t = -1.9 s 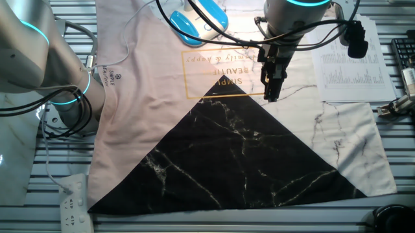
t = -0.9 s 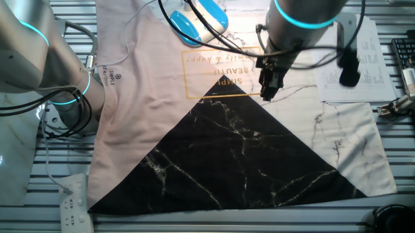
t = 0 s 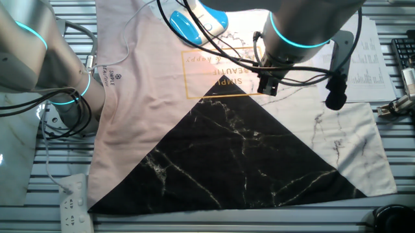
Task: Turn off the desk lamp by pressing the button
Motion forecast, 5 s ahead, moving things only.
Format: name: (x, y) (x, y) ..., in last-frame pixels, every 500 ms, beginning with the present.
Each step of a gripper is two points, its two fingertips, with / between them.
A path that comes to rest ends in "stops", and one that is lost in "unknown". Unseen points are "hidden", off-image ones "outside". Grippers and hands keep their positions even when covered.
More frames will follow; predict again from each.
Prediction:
gripper: (262, 80)/(262, 81) (262, 81)/(262, 81) (262, 77)/(262, 77) (260, 71)/(260, 71) (261, 71)/(261, 71) (261, 71)/(261, 71) (260, 71)/(260, 71) stops

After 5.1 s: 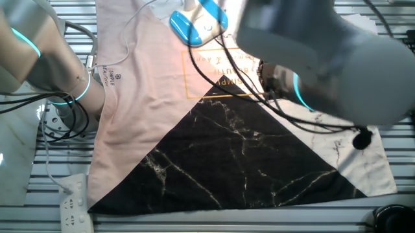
gripper: (258, 72)/(258, 72) (257, 56)/(257, 56) (252, 42)/(252, 42) (251, 36)/(251, 36) (250, 29)/(250, 29) (251, 28)/(251, 28) (251, 27)/(251, 27) (250, 28)/(250, 28) (251, 28)/(251, 28) (248, 26)/(248, 26) (241, 22)/(241, 22)

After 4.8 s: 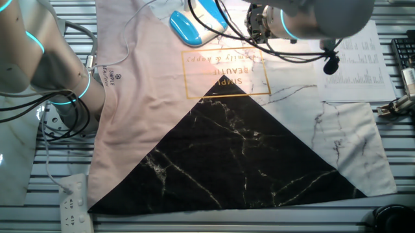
gripper: (245, 24)/(245, 24) (238, 20)/(238, 20) (233, 18)/(233, 18) (232, 17)/(232, 17) (232, 17)/(232, 17) (232, 18)/(232, 18) (226, 18)/(226, 18) (216, 18)/(216, 18) (209, 19)/(209, 19) (209, 24)/(209, 24) (207, 26)/(207, 26)

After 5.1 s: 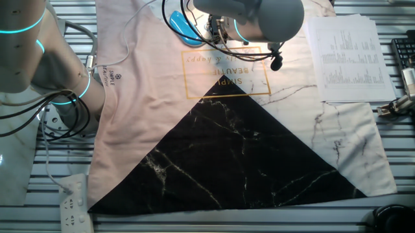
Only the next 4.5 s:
gripper: (206, 26)/(206, 26) (206, 26)/(206, 26) (205, 26)/(205, 26) (206, 26)/(206, 26) (206, 26)/(206, 26) (206, 27)/(206, 27) (206, 26)/(206, 26) (205, 16)/(205, 16) (210, 18)/(210, 18) (215, 20)/(215, 20)

